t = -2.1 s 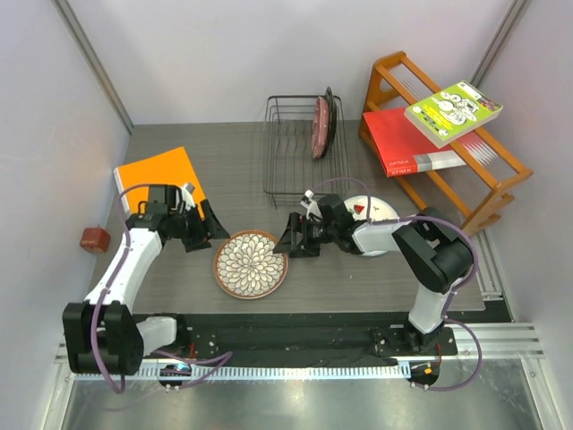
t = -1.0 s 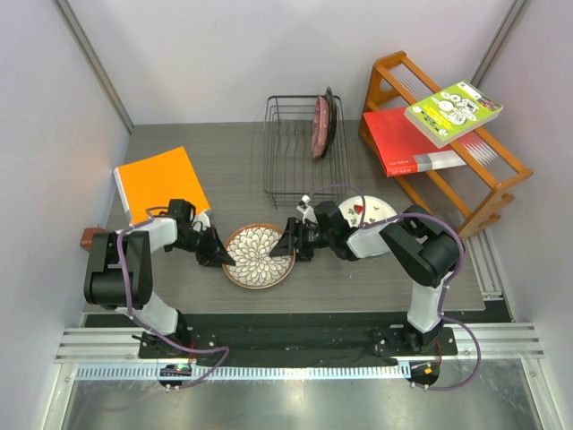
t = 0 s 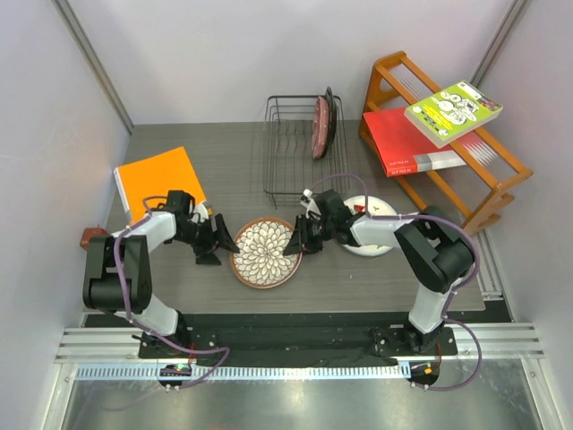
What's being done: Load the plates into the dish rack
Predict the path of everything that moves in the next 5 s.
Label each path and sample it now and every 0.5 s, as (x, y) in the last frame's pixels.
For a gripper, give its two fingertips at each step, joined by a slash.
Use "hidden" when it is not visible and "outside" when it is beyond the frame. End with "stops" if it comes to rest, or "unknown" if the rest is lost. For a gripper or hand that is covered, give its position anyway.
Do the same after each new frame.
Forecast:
brown-rimmed floral plate: (266, 253) (272, 200) (272, 153) hidden (307, 110) (307, 118) (305, 125) hidden (305, 125) stops
robot's left gripper: (222, 262)/(238, 251) (184, 208)/(213, 202) (173, 210)/(203, 201) (170, 218)/(199, 206) (169, 222)/(199, 210) (169, 224)/(199, 212) (174, 225)/(203, 214) (174, 223)/(203, 212) (180, 228)/(206, 218) (184, 230)/(210, 220) (189, 232)/(214, 221)
robot's right gripper: (285, 253)/(288, 254) (286, 201)/(289, 200) (299, 127)/(304, 127) (308, 110)/(312, 109) (317, 111)/(321, 111) (313, 123)/(316, 123) (300, 123)/(318, 120) (280, 135)/(313, 119) (350, 243)/(350, 243) (355, 255)/(355, 255) (352, 246)/(352, 246)

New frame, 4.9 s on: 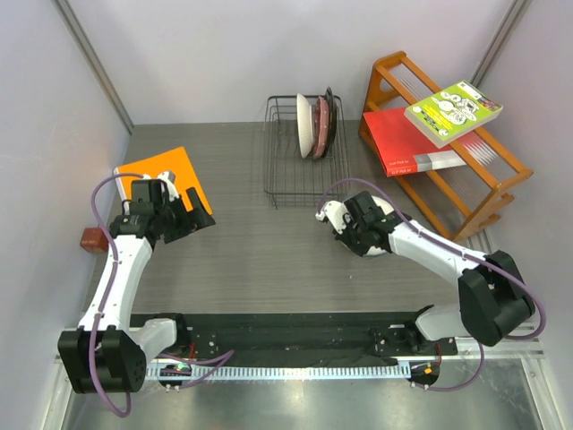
white watermelon-pattern plate: (366, 226) (366, 226) (349, 241) (307, 266) (286, 281) (286, 281) (290, 281) (295, 269) (297, 263) (297, 259) (297, 245)
robot's left gripper: (189, 232)/(213, 221) (190, 233)/(214, 220) (189, 233)/(213, 220) (185, 246)/(208, 230) (186, 250)/(210, 232) (225, 275)/(241, 262) (251, 277)/(259, 271) (266, 275)/(266, 275) (266, 274)/(266, 274) (266, 271)/(266, 271) (252, 254)/(266, 246)
robot's right gripper: (353, 247)/(353, 247) (350, 239)/(350, 239) (323, 255)/(323, 255) (267, 265)/(267, 265) (272, 264)/(272, 264) (327, 258)/(345, 260) (319, 266)/(333, 274) (311, 264)/(321, 274) (312, 261)/(320, 268) (319, 255)/(322, 258) (322, 246)/(324, 247)

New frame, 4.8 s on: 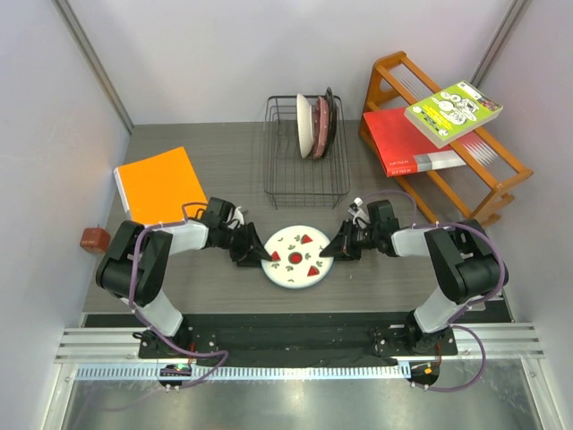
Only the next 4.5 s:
white watermelon-pattern plate: (297, 257) (297, 230) (279, 191) (271, 151) (291, 113) (289, 111) (286, 112) (286, 123) (288, 126) hidden
robot's left gripper: (262, 264)/(270, 258) (223, 223)/(244, 218) (196, 215)/(225, 215) (189, 222)/(219, 221) (190, 230)/(219, 228) (190, 234)/(219, 233) (190, 234)/(219, 233) (188, 234)/(218, 232) (188, 234)/(218, 231) (181, 218)/(212, 217)
robot's right gripper: (321, 255)/(322, 256) (323, 224)/(325, 224) (293, 193)/(294, 192) (289, 144)/(291, 143) (306, 108)/(309, 108) (292, 108)/(294, 107) (294, 108)/(296, 108) (291, 124)/(293, 123) (279, 120)/(302, 111) (272, 131)/(304, 118)

